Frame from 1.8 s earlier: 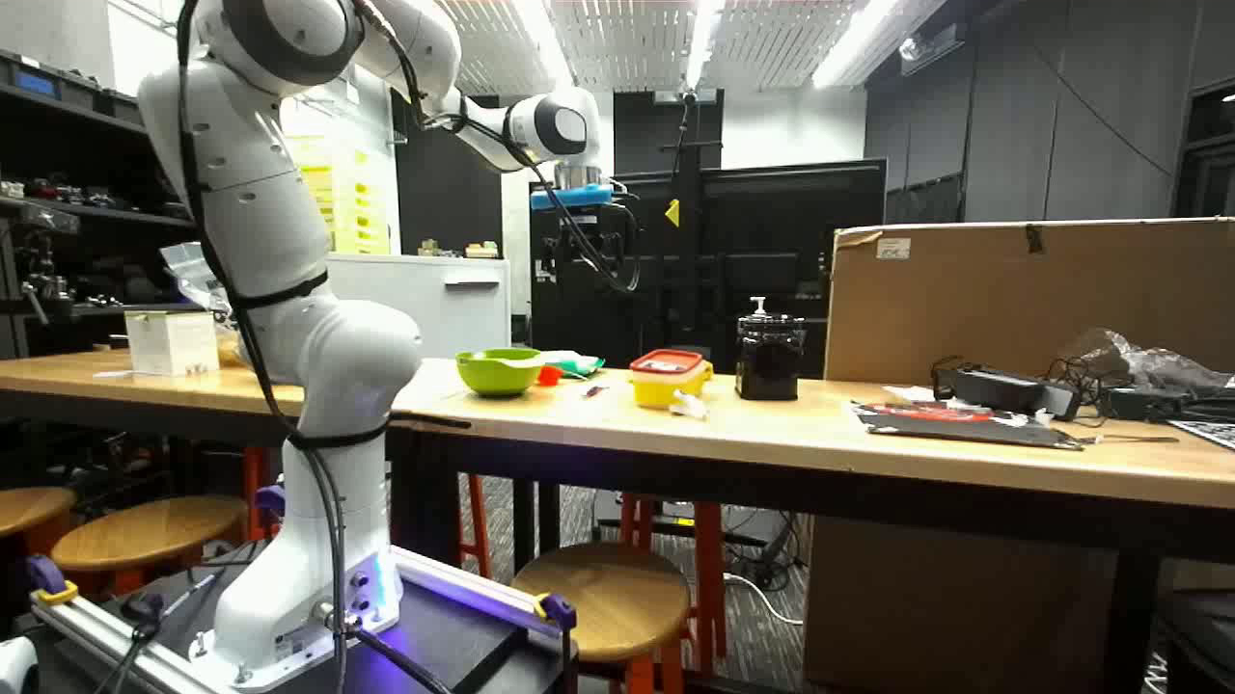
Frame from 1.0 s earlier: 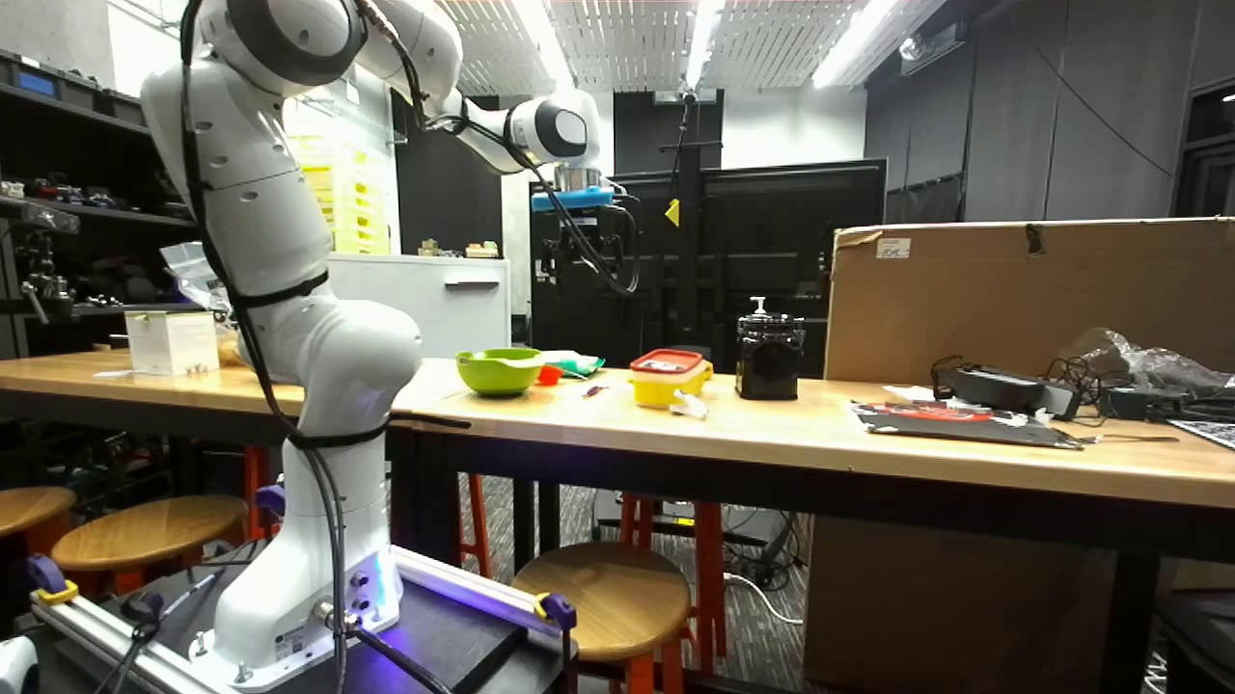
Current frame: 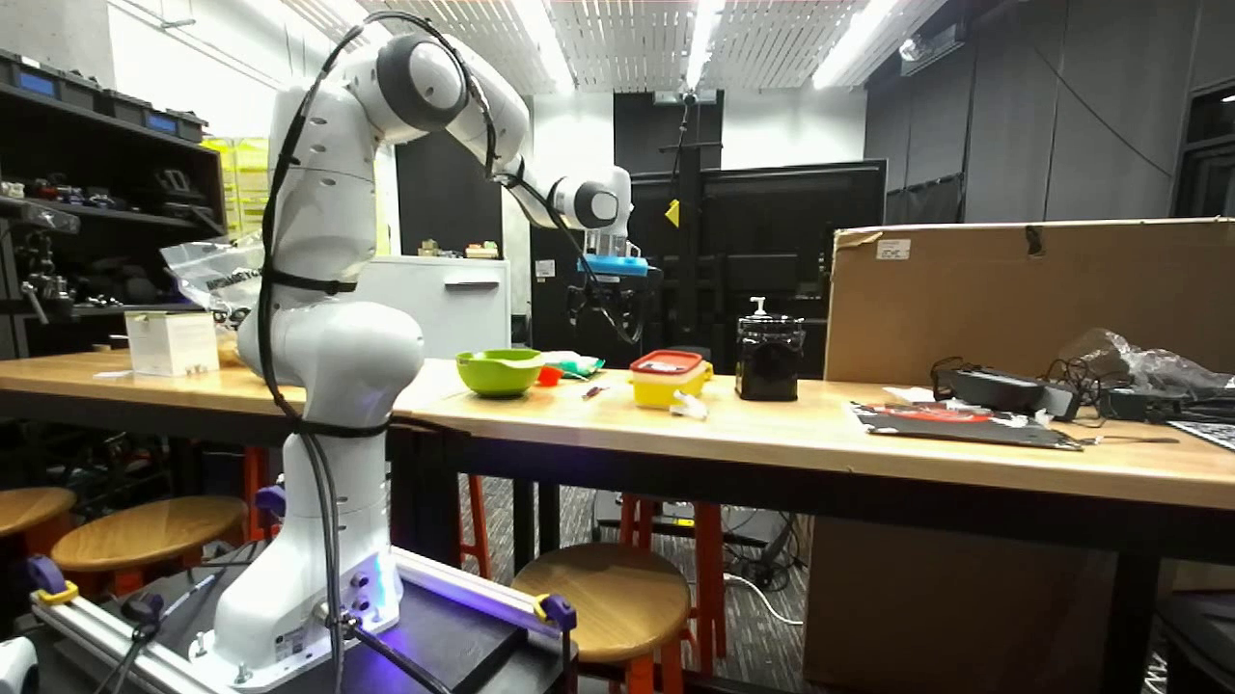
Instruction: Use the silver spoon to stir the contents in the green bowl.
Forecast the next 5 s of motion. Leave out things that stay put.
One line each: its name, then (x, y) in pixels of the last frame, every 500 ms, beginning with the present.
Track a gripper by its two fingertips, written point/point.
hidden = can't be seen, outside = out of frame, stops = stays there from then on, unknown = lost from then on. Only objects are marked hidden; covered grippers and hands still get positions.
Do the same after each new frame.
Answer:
gripper: (619, 339)/(580, 336) (625, 354)/(588, 350) (625, 361)/(590, 356) (623, 366)/(589, 360) (623, 373)/(589, 367) (620, 381)/(586, 374) (618, 391)/(584, 383) (617, 395)/(583, 387) (619, 397)/(584, 390) (619, 396)/(592, 392) (616, 395)/(610, 395)

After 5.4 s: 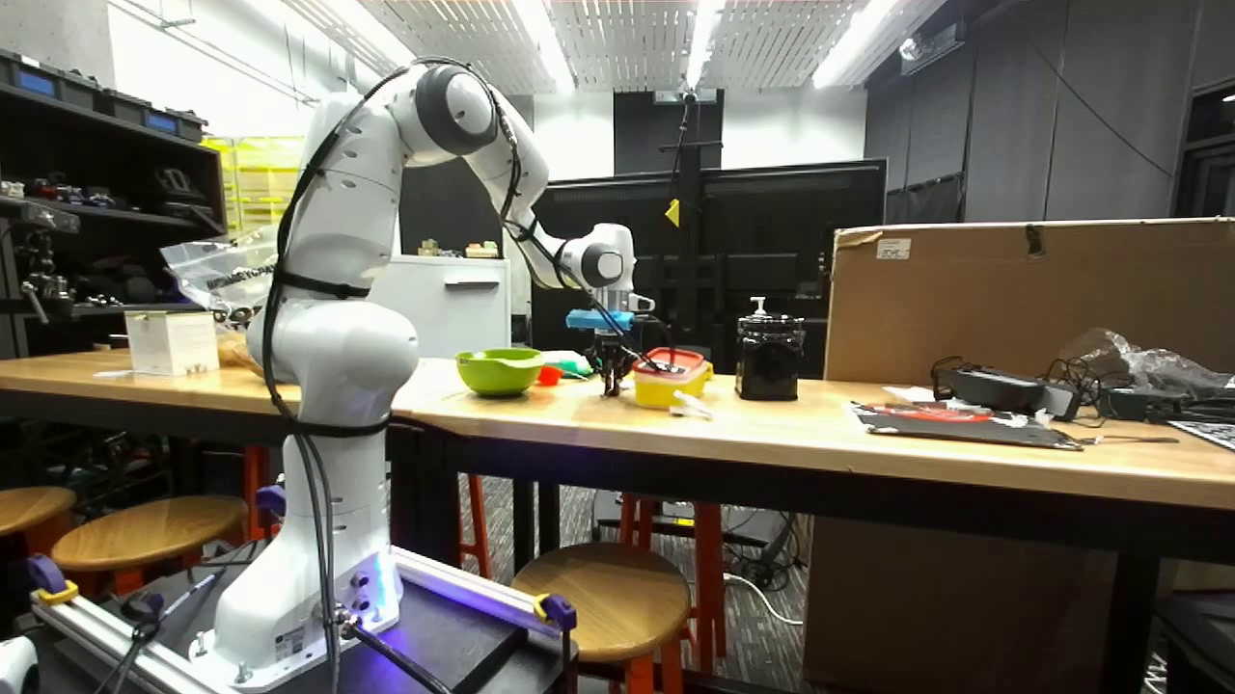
silver spoon: (610, 389) (601, 383) (586, 345) (580, 295) (564, 280) (550, 303) (535, 318) (517, 325) (503, 339) (494, 352) (489, 360)
gripper: (616, 395)/(611, 395) (605, 391)/(599, 391) (587, 346)/(580, 346) (585, 281)/(578, 281) (567, 257)/(559, 257) (556, 290)/(549, 290) (541, 307)/(534, 307) (511, 299)/(505, 299) (496, 321)/(490, 320) (496, 342)/(490, 341) (492, 355)/(486, 354)

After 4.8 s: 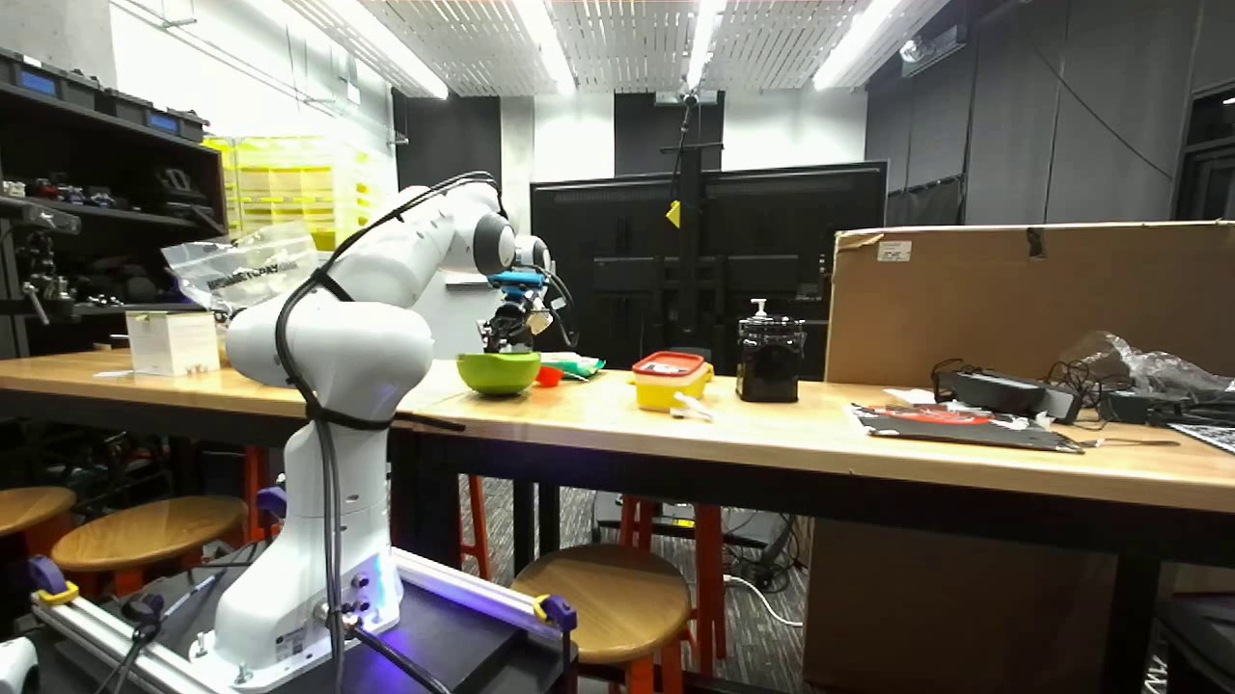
silver spoon: (492, 359) (484, 362) (476, 363) (473, 349) (467, 331) (465, 326) (467, 331) (480, 338) (496, 335) (508, 350) (515, 359)
gripper: (494, 351)/(489, 350) (484, 361)/(478, 360) (478, 359)/(473, 358) (470, 337)/(465, 336) (461, 311)/(455, 311) (460, 303)/(454, 303) (464, 309)/(458, 309) (479, 321)/(473, 320) (497, 318)/(491, 317) (509, 333)/(503, 332) (518, 343)/(512, 342)

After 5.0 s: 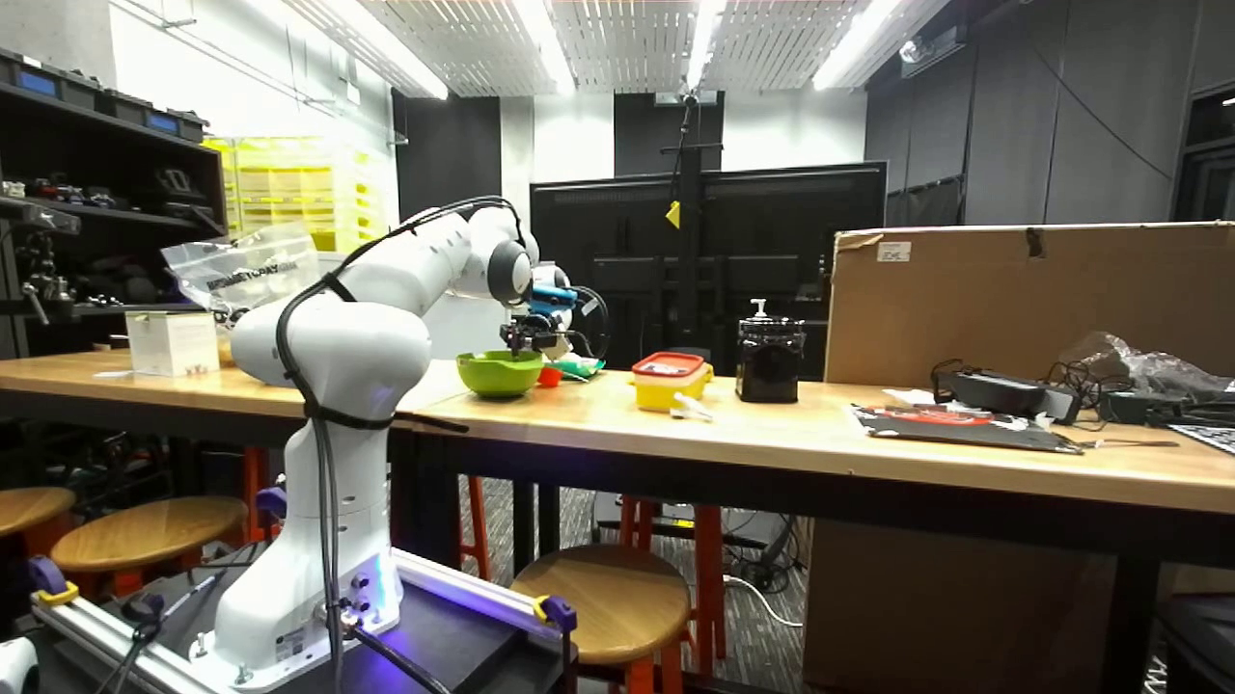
silver spoon: (515, 359) (517, 357) (512, 357) (505, 359) (495, 357) (486, 357) (484, 359) (486, 356) (488, 351) (491, 357) (496, 364)
gripper: (518, 343)/(512, 342) (524, 339)/(518, 338) (517, 346)/(511, 344) (510, 345)/(504, 344) (499, 342)/(493, 340) (490, 341)/(484, 340) (488, 343)/(482, 341) (488, 340)/(483, 338) (489, 336)/(483, 335) (490, 344)/(485, 342) (494, 350)/(489, 349)

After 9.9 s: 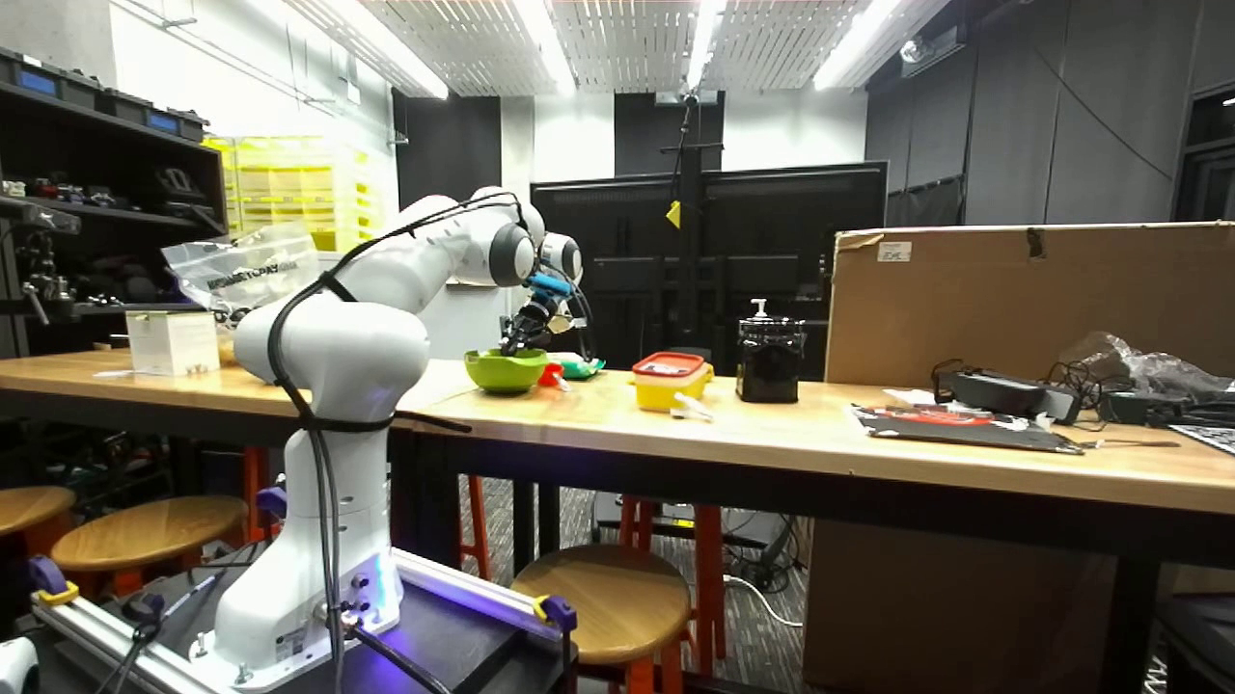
silver spoon: (511, 359) (517, 357) (523, 345) (530, 332) (538, 316) (550, 312) (569, 333) (577, 360) (576, 382) stops
gripper: (510, 354)/(505, 352) (516, 356)/(511, 354) (521, 348)/(516, 346) (525, 330)/(520, 328) (534, 307)/(529, 306) (552, 304)/(547, 303) (575, 329)/(570, 328) (580, 361)/(575, 360) (576, 392)/(571, 391) (579, 396)/(563, 393) (588, 382)/(553, 377)

